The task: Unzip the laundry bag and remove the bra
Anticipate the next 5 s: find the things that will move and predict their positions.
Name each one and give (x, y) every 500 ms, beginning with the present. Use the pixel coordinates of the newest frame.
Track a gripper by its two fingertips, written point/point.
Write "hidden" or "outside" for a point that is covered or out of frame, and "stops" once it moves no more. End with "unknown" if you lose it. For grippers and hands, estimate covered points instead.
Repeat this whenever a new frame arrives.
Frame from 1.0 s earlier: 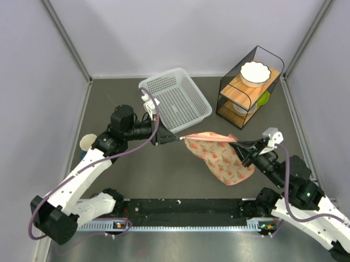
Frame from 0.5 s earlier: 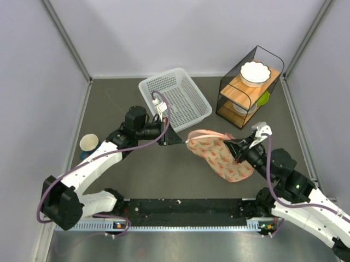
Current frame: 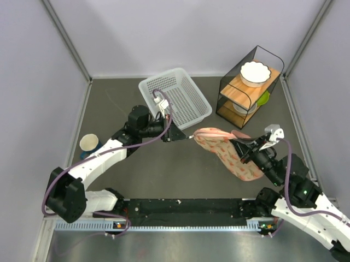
pink patterned mesh laundry bag: (231, 153) (228, 155) (216, 150) (212, 149) (213, 150) (216, 152) (218, 154) (215, 156) (208, 164) (207, 167) (207, 168)
beige-pink bra: hidden hidden hidden hidden hidden hidden hidden (218, 156) (213, 162) (211, 162) (210, 161)
robot's left gripper: (189, 137)/(189, 137) (190, 138)/(190, 138) (183, 143)/(190, 144) (185, 138)/(197, 140) (193, 128)/(205, 127) (194, 129)/(207, 128) (205, 131)/(205, 131) (194, 148)/(194, 148) (184, 158)/(184, 158) (180, 163)/(180, 163) (180, 165)/(180, 165)
robot's right gripper: (231, 137)/(231, 137) (225, 137)/(225, 137) (217, 135)/(217, 134) (212, 135)/(212, 135) (211, 136)/(211, 136) (213, 137)/(213, 137) (212, 139)/(217, 138) (219, 134)/(237, 131) (204, 154)/(220, 147) (196, 164)/(210, 157) (186, 161)/(194, 158)

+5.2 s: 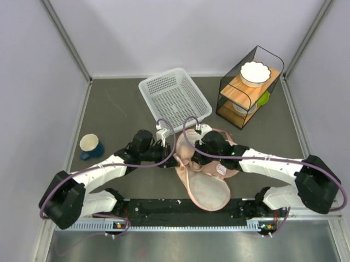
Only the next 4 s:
beige-pink bra: (209, 160) (196, 141) (183, 97) (177, 88) (172, 94) (169, 98) stops
robot's left gripper: (179, 164)/(180, 165) (162, 144)/(173, 148) (144, 139)/(156, 136) (139, 142)/(151, 137) (135, 140)/(147, 134) (130, 134)/(144, 129) (127, 137)/(141, 130) stops
robot's right gripper: (192, 158)/(193, 158) (198, 131)/(198, 131) (179, 71)/(179, 71) (167, 73)/(174, 71) (169, 86)/(188, 79) (204, 124)/(224, 119) (226, 146)/(247, 145) (226, 146)/(247, 147) (242, 140)/(263, 145)

